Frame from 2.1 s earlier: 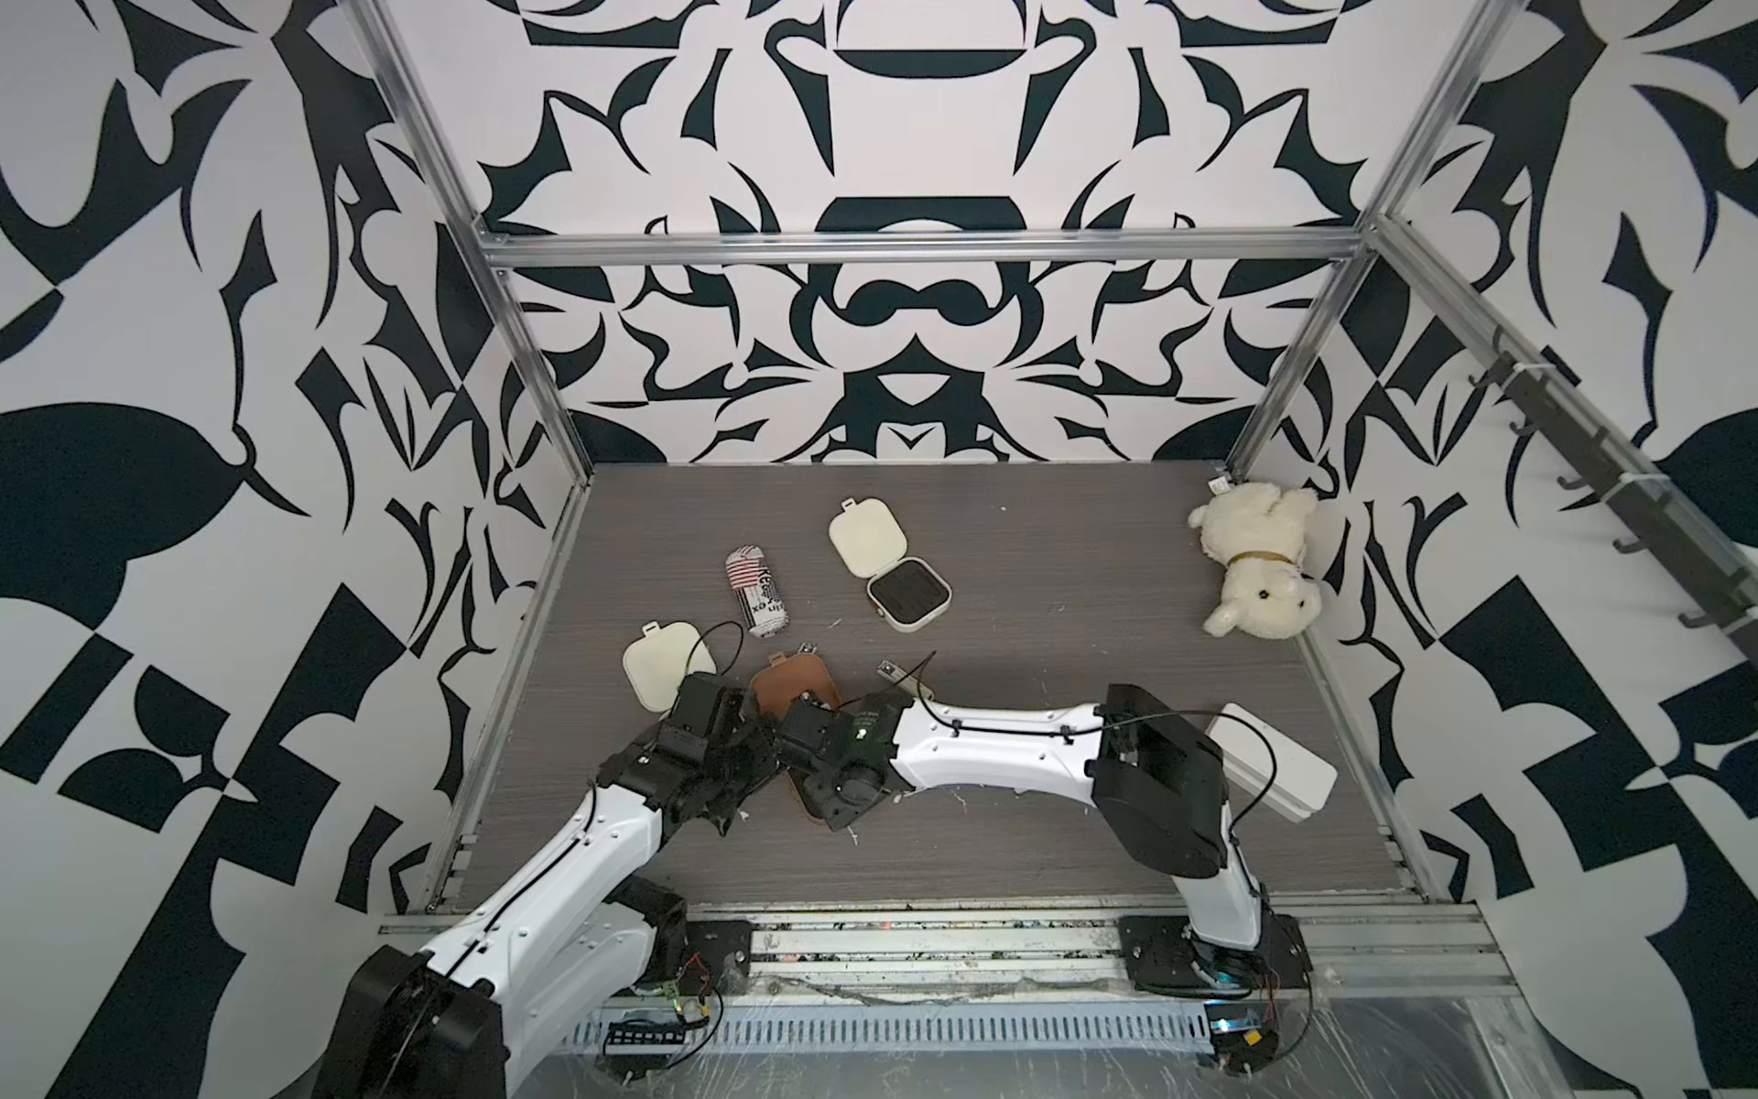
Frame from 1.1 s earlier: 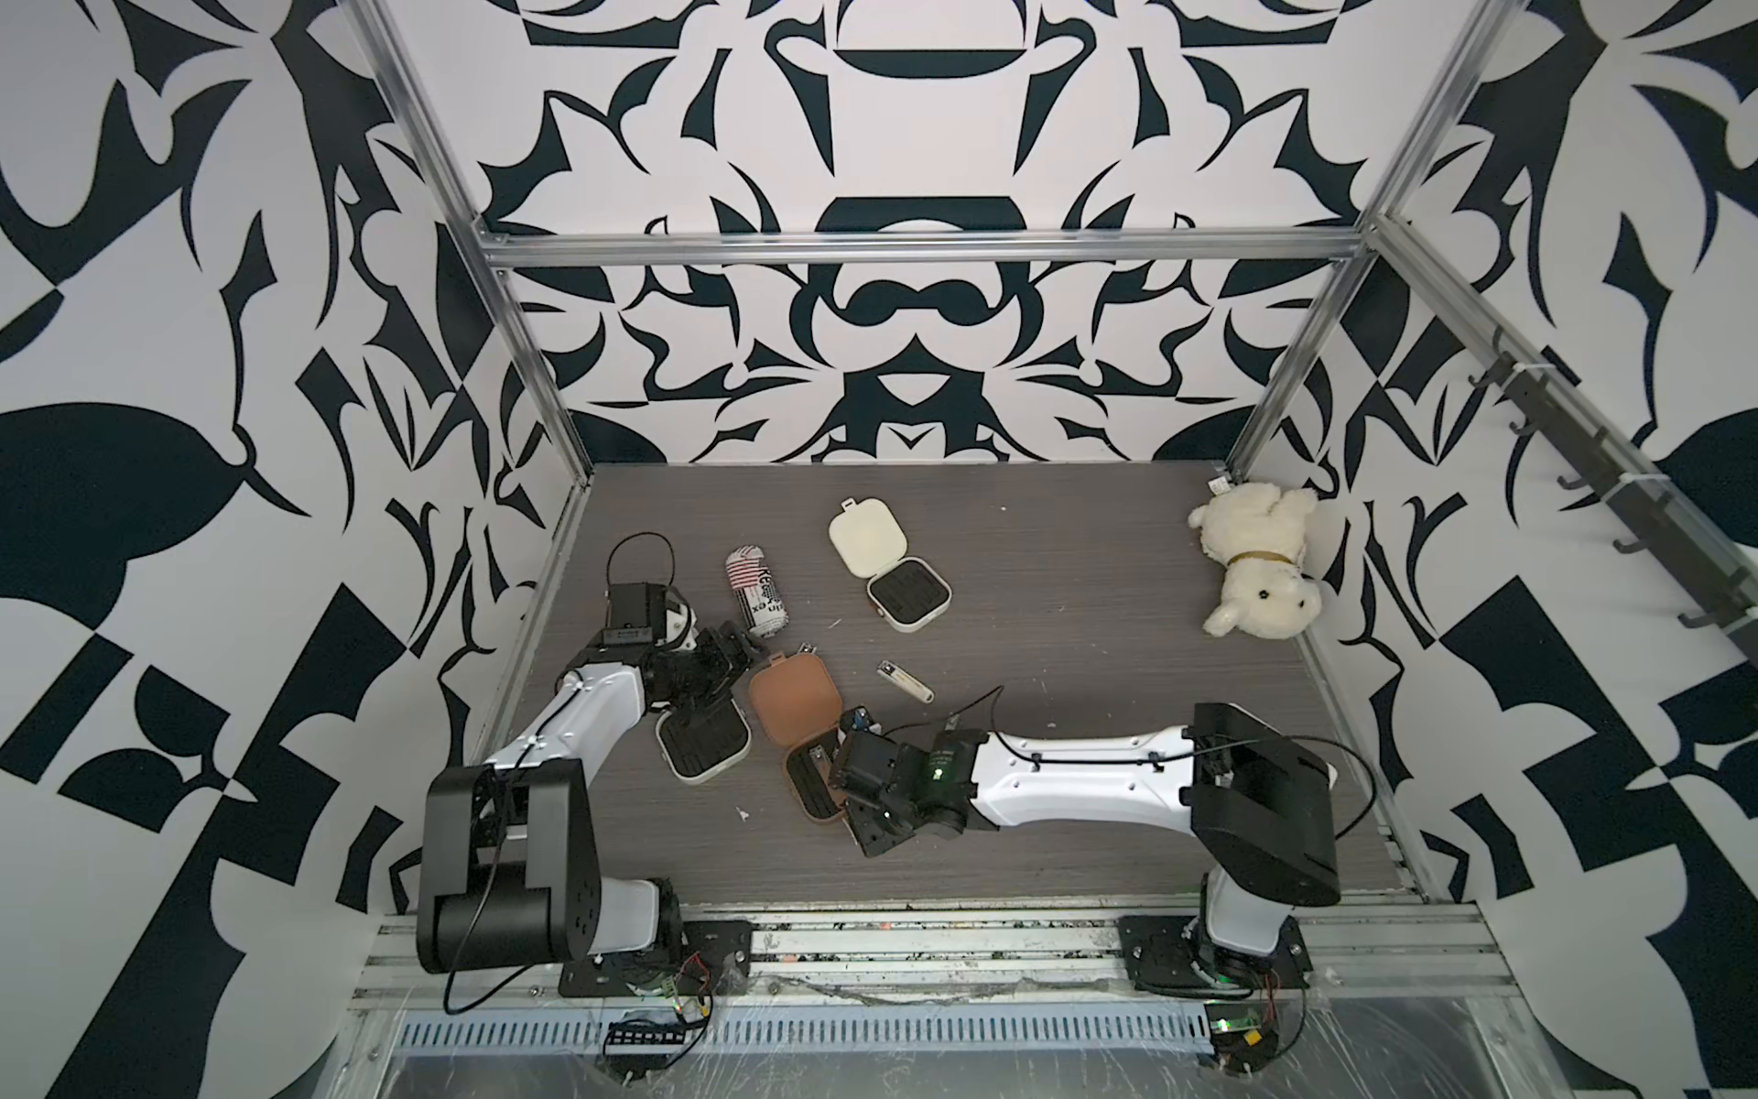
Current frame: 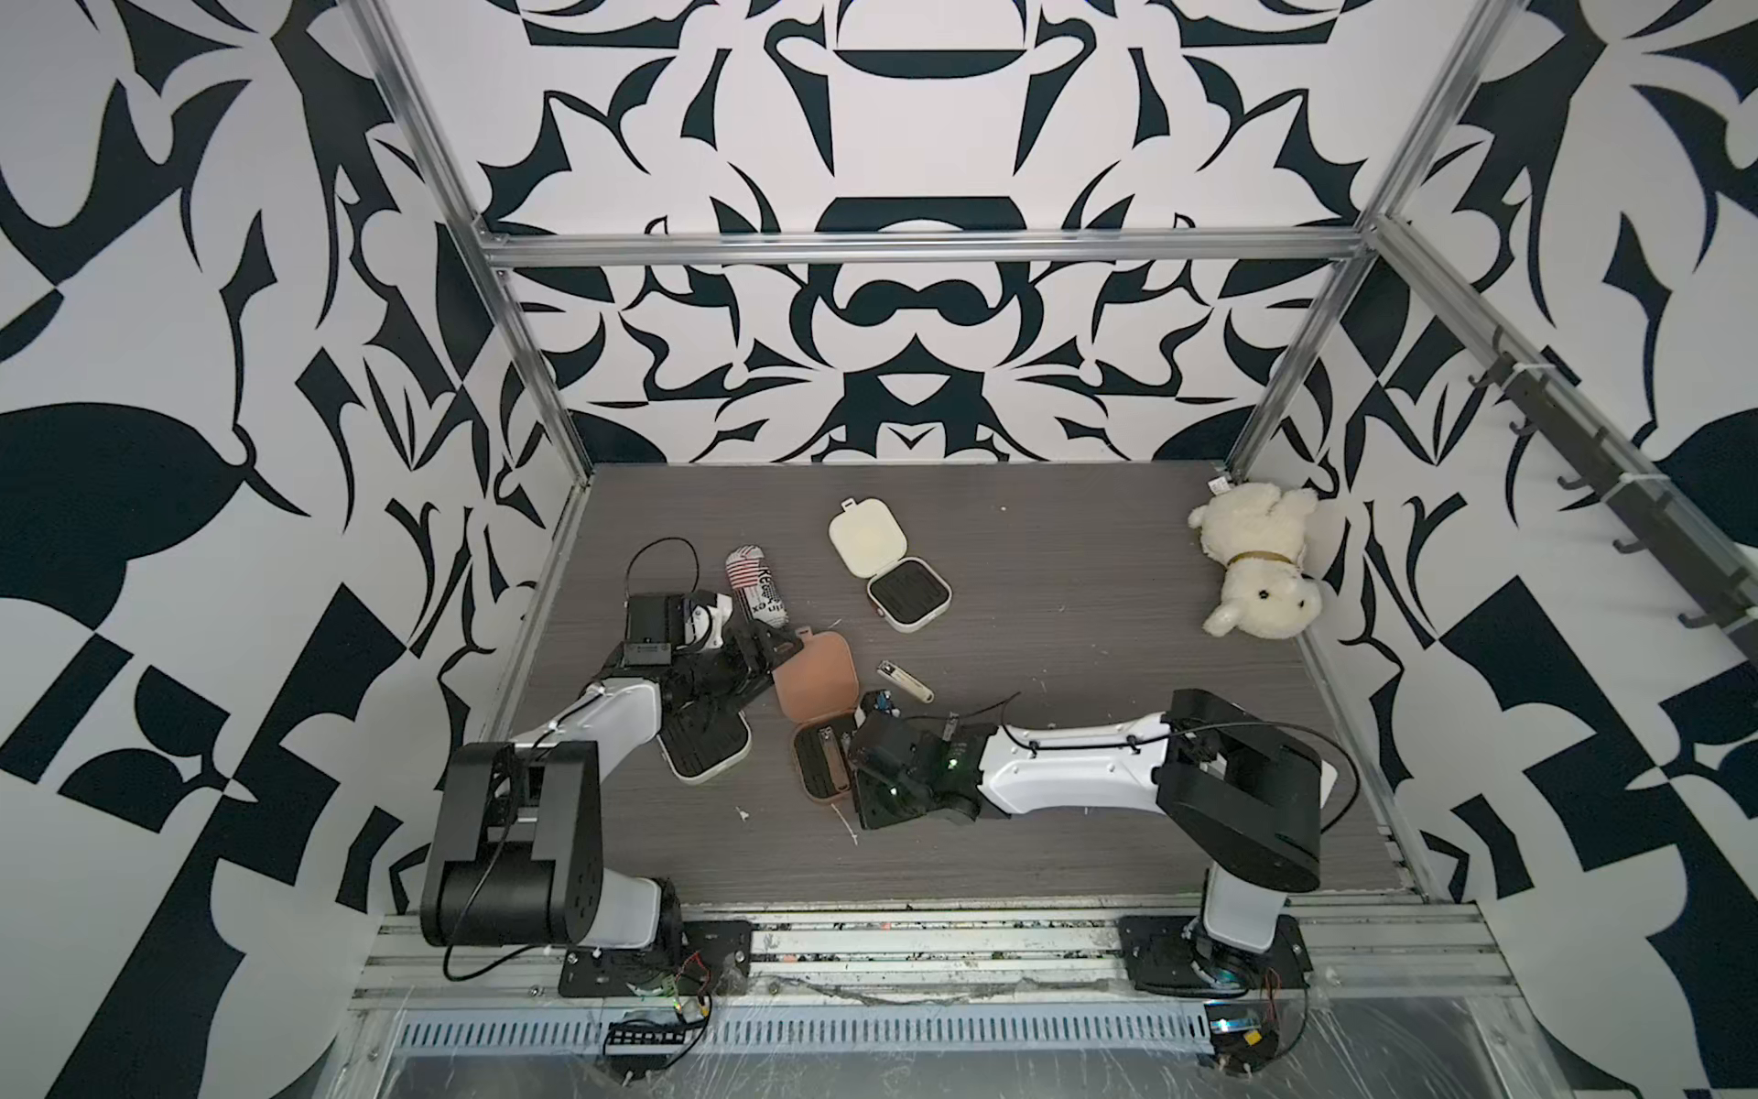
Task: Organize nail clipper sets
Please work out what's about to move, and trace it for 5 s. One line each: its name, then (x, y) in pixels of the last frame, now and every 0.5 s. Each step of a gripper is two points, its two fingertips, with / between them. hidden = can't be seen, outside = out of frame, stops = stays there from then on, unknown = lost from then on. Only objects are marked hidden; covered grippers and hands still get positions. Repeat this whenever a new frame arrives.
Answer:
brown manicure case: (819, 712) (843, 709) (858, 715) (862, 722) (852, 727) (846, 728) (837, 727) (825, 725) stops
robot's left gripper: (776, 675)/(803, 643) (803, 676)/(831, 650) (823, 698)/(852, 675) (841, 728)/(868, 709) (835, 727)/(856, 711) (838, 721)/(858, 706) (833, 719)/(855, 704) (801, 730)/(841, 708) (766, 744)/(816, 726) (771, 725)/(818, 712) (774, 724)/(818, 712)
robot's right gripper: (856, 796)/(868, 794) (874, 782)/(885, 781) (901, 757)/(912, 757) (899, 731)/(910, 731) (902, 717)/(914, 717) (879, 732)/(890, 733) (873, 733)/(884, 734) (866, 736)/(877, 737) (865, 734)/(875, 736) stops

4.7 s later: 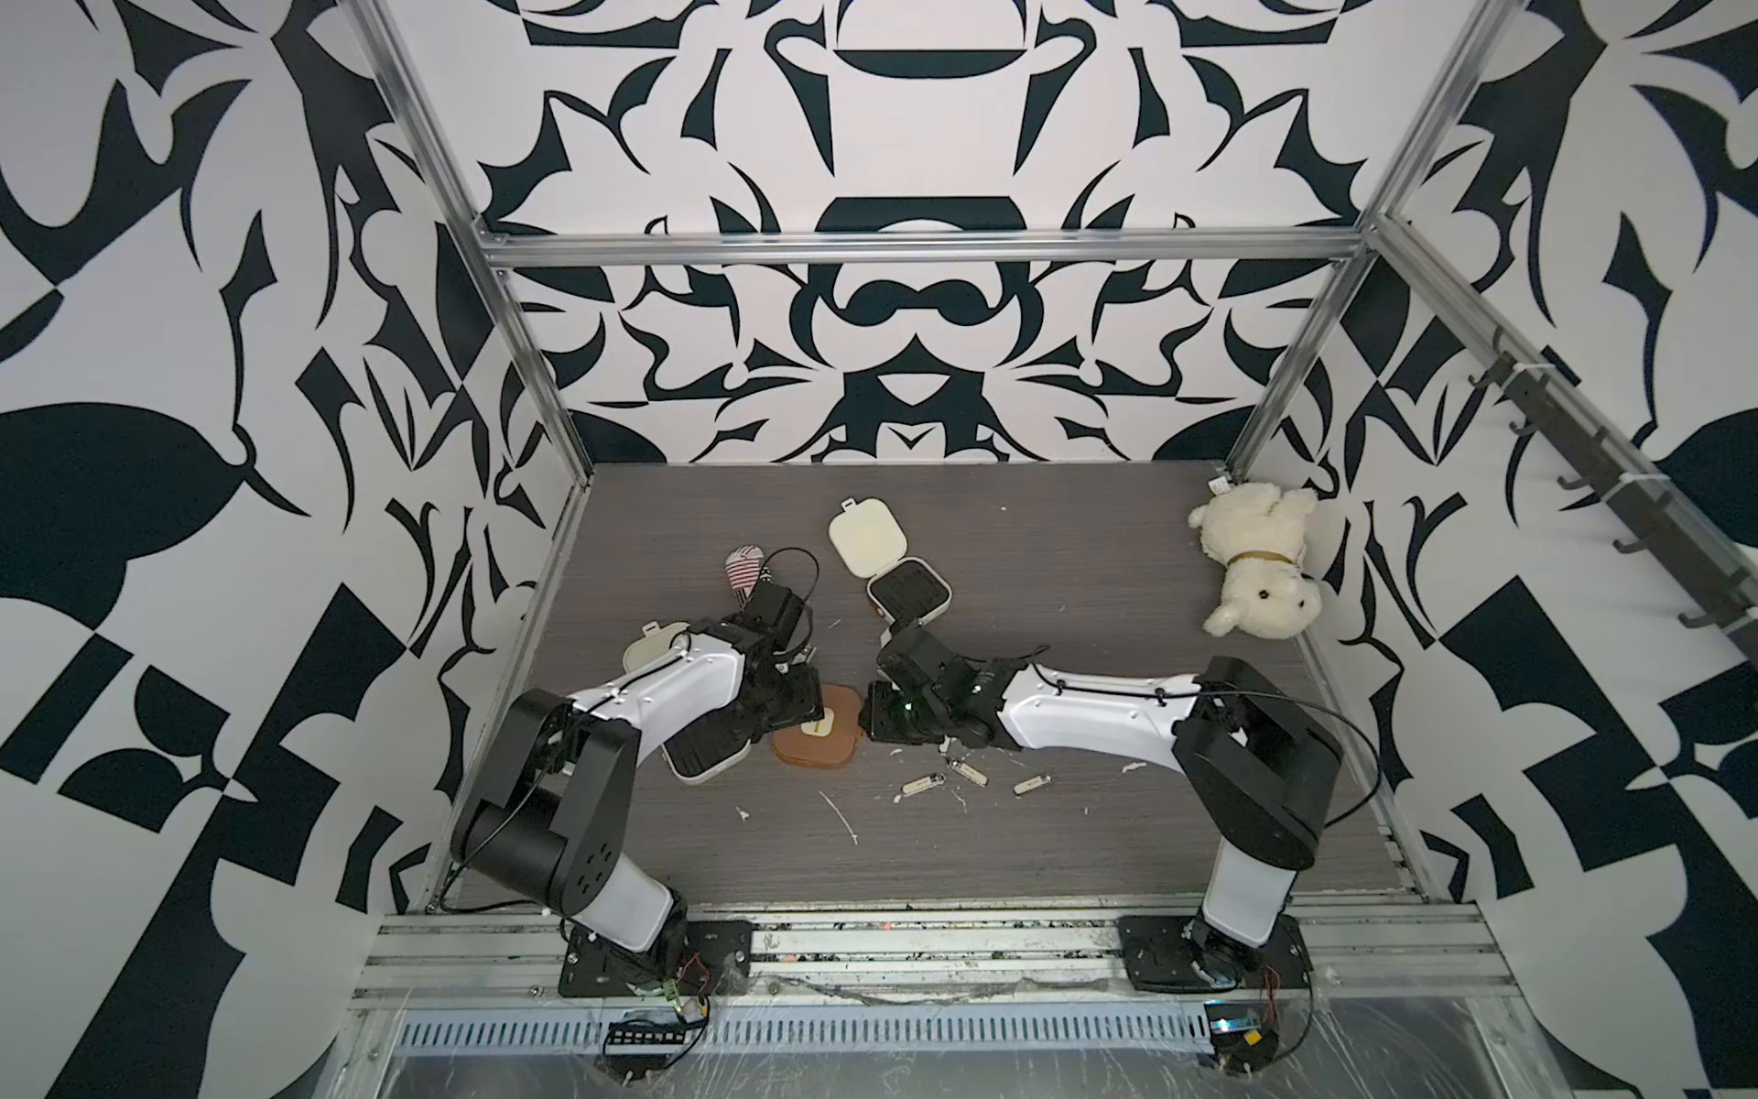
brown manicure case: (816, 725) (813, 722) (813, 719) (815, 718) (821, 720) (819, 716) (821, 701) (814, 663) (809, 639) stops
slim cream nail clipper: (791, 665) (791, 665) (791, 665) (791, 665) (791, 665) (790, 664) (784, 663) (772, 649) stops
robot's left gripper: (774, 724)/(819, 712) (774, 723)/(817, 711) (776, 721)/(815, 709) (776, 720)/(815, 708) (768, 724)/(818, 707) (691, 677)/(740, 639) (694, 691)/(743, 652) (701, 714)/(748, 673) (720, 725)/(760, 684) (736, 727)/(784, 676) (744, 724)/(791, 674)
robot's right gripper: (855, 718)/(868, 720) (851, 727)/(864, 730) (854, 727)/(854, 727) (855, 725)/(856, 725) (878, 724)/(902, 722) (825, 755)/(860, 740) (824, 737)/(860, 725) (810, 689)/(846, 685) (807, 657)/(839, 651) (911, 578)/(949, 574) (914, 582)/(948, 576)

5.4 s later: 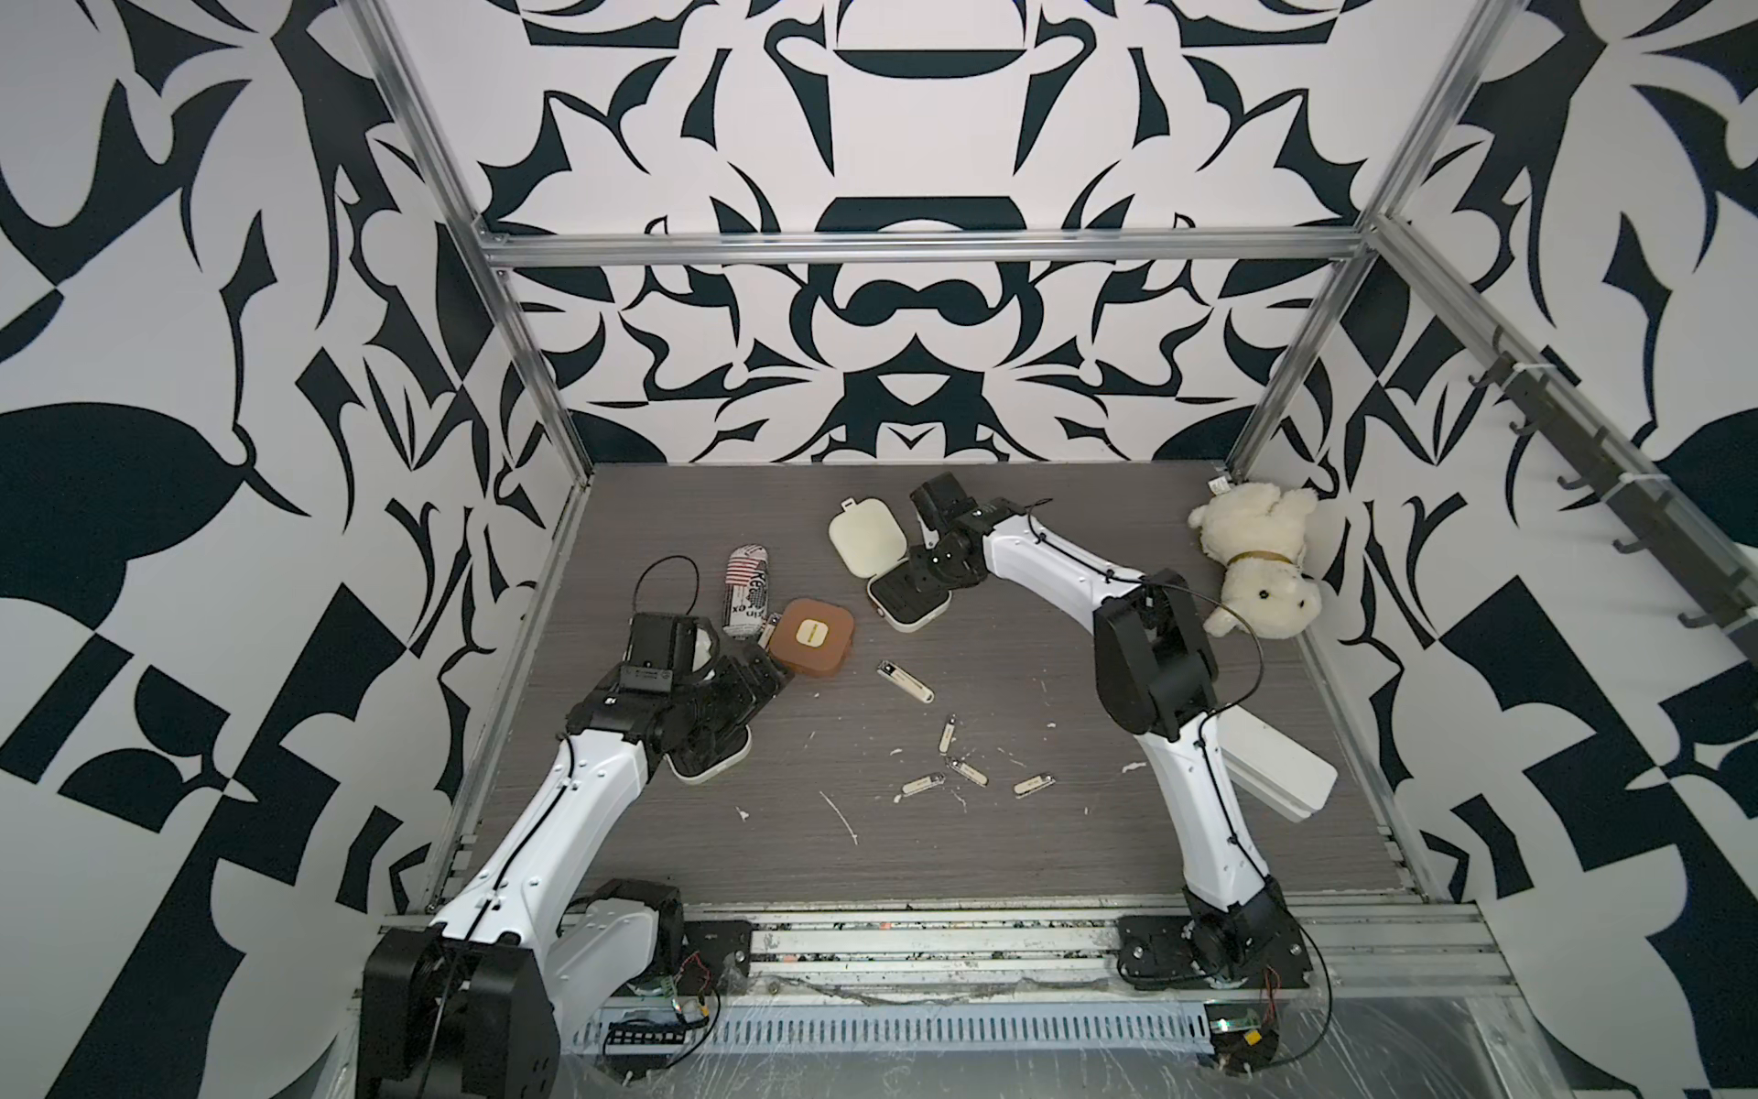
cream manicure case: (887, 566) (895, 561) (901, 575) (857, 645) (814, 714) stops
robot's left gripper: (745, 723)/(792, 673) (746, 723)/(793, 674) (746, 722)/(793, 672) (737, 699)/(785, 650) (700, 702)/(744, 648) (742, 766)/(788, 717) (758, 774)/(802, 726) (761, 771)/(805, 723) (762, 773)/(806, 725) (762, 774)/(807, 726) (733, 738)/(776, 688)
robot's right gripper: (912, 572)/(939, 568) (925, 580)/(935, 579) (940, 594)/(945, 594) (939, 592)/(944, 592) (854, 736)/(858, 733) (855, 744)/(865, 737) (880, 694)/(909, 680) (893, 687)/(921, 672) (894, 675)/(904, 669) (895, 684)/(905, 678) (833, 744)/(843, 736)

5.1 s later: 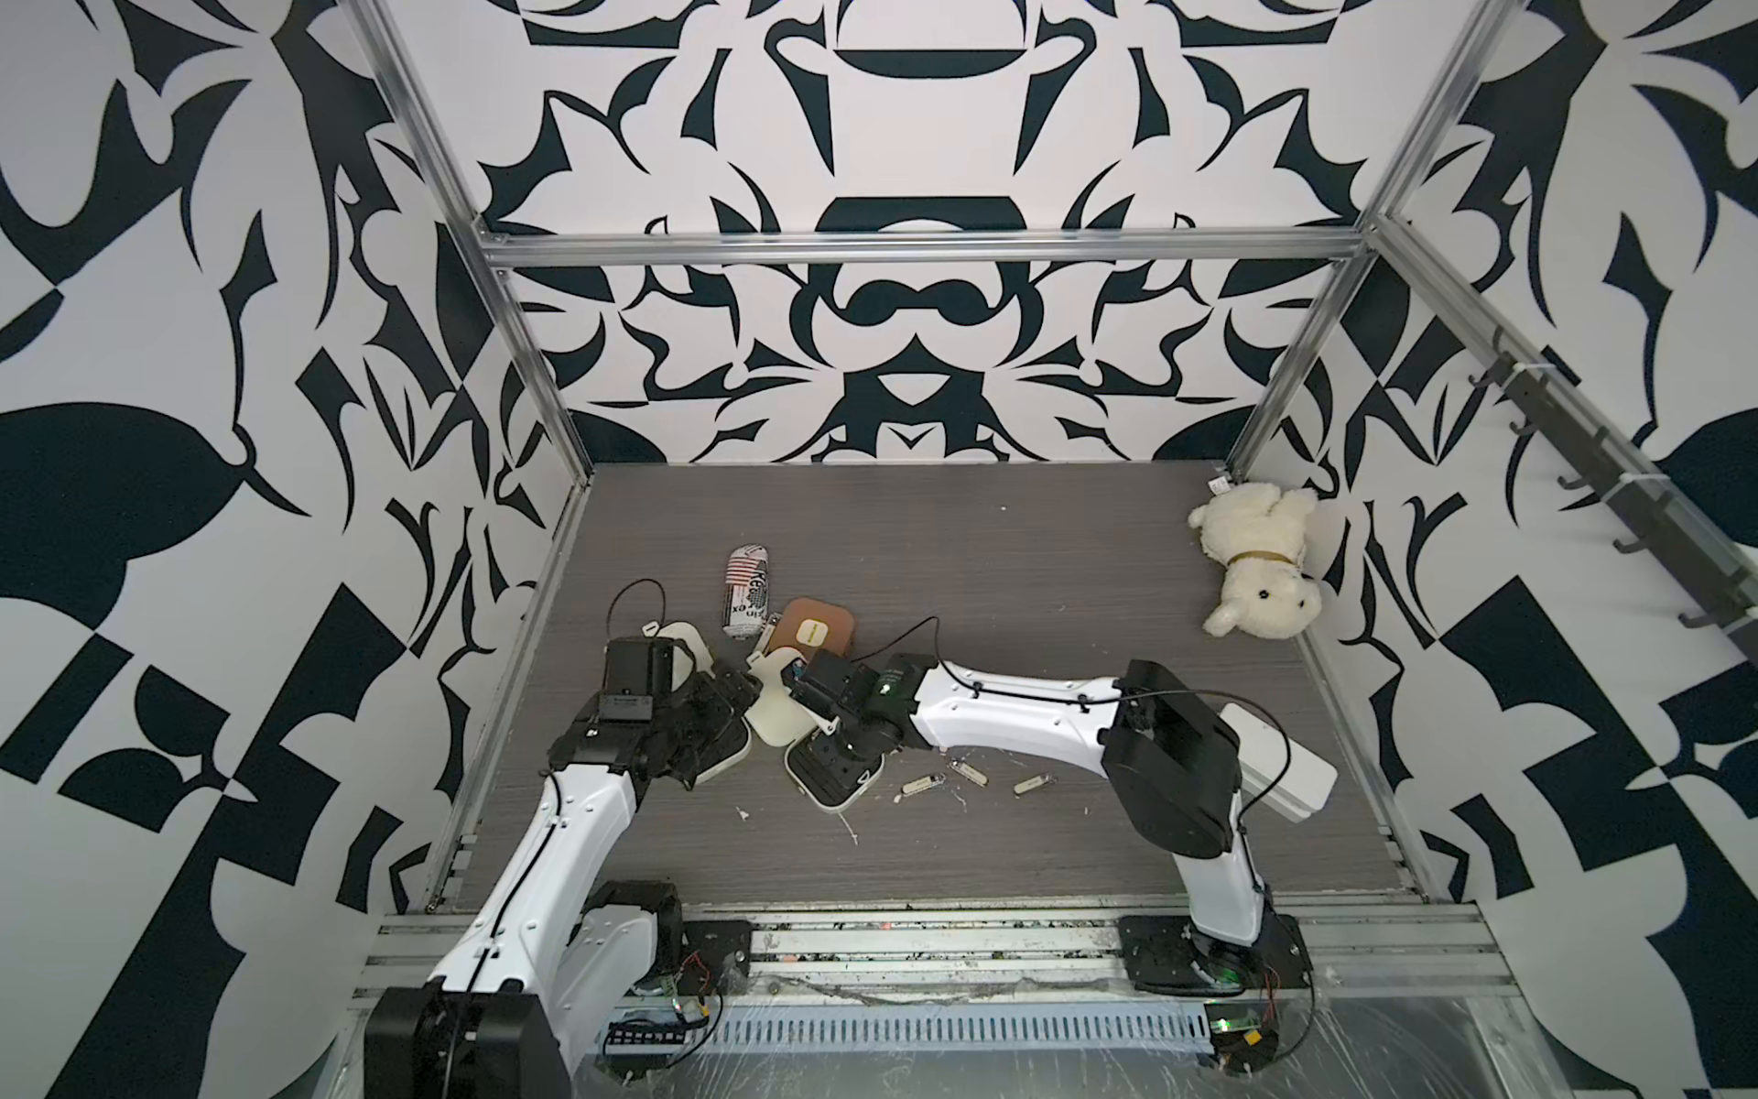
robot's left gripper: (718, 736)/(759, 684) (715, 743)/(755, 689) (717, 743)/(756, 690) (717, 746)/(757, 693) (718, 748)/(757, 694) (719, 748)/(758, 695) (727, 762)/(762, 711) (740, 779)/(769, 734) stops

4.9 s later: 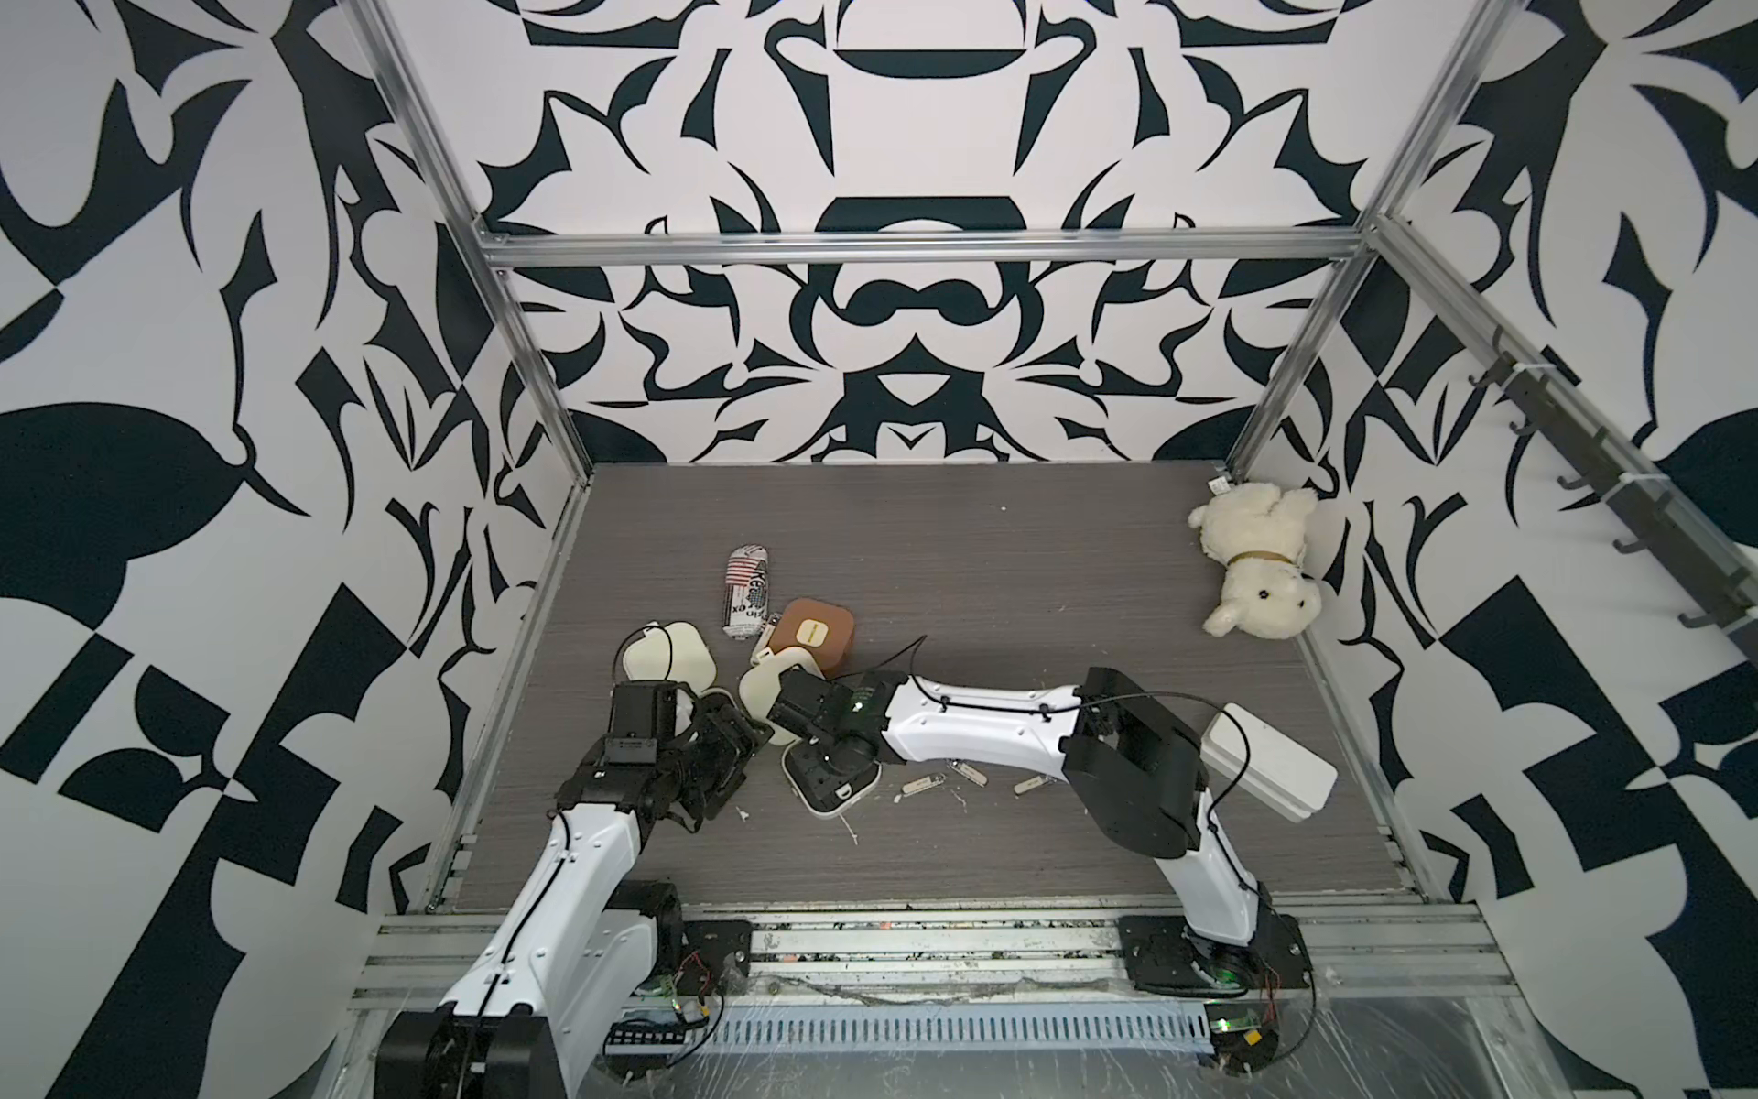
robot's right gripper: (813, 769)/(823, 763) (814, 772)/(824, 765) (811, 774)/(831, 762) (805, 762)/(826, 749) (818, 746)/(819, 745) (806, 743)/(806, 743) (805, 749)/(806, 749) (805, 751)/(805, 751) (803, 729)/(811, 725) (935, 734)/(960, 727) (958, 769)/(983, 763)

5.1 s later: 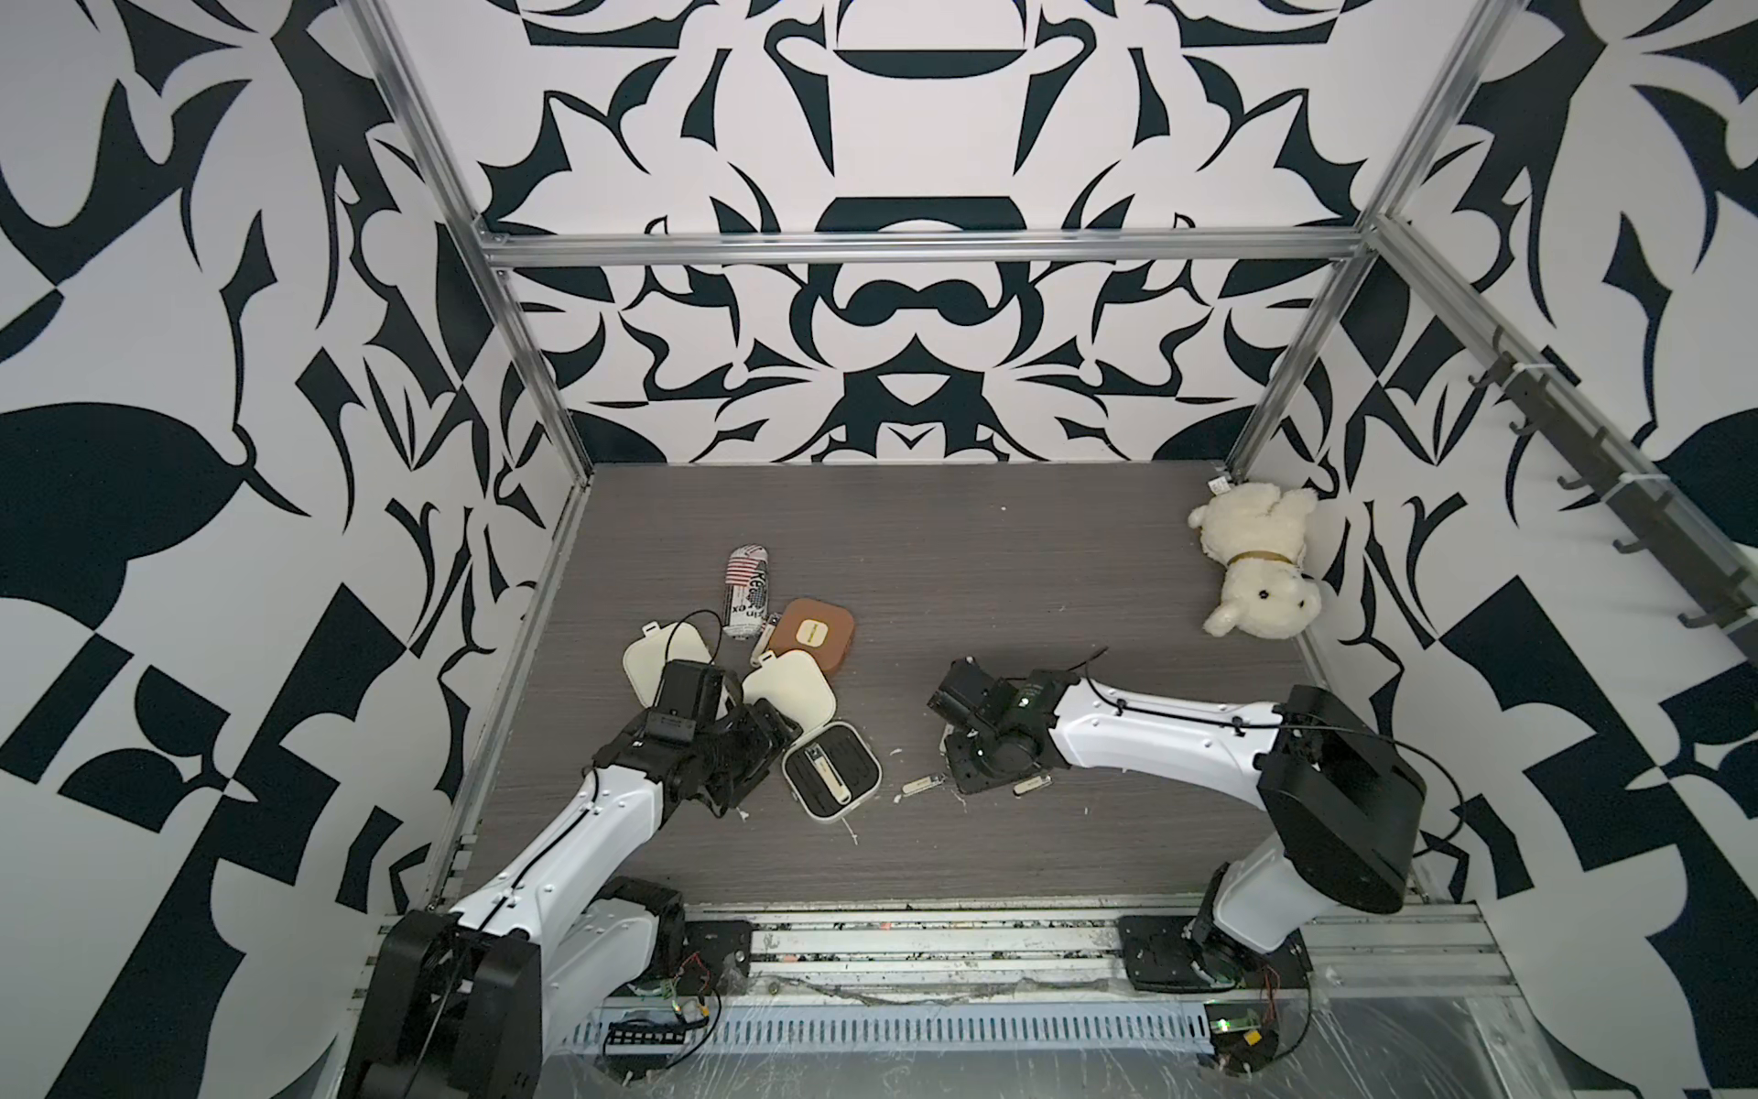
robot's right gripper: (957, 770)/(984, 764) (953, 776)/(981, 766) (947, 766)/(962, 761) (950, 767)/(958, 764) (878, 735)/(886, 731) (820, 754)/(827, 750) stops

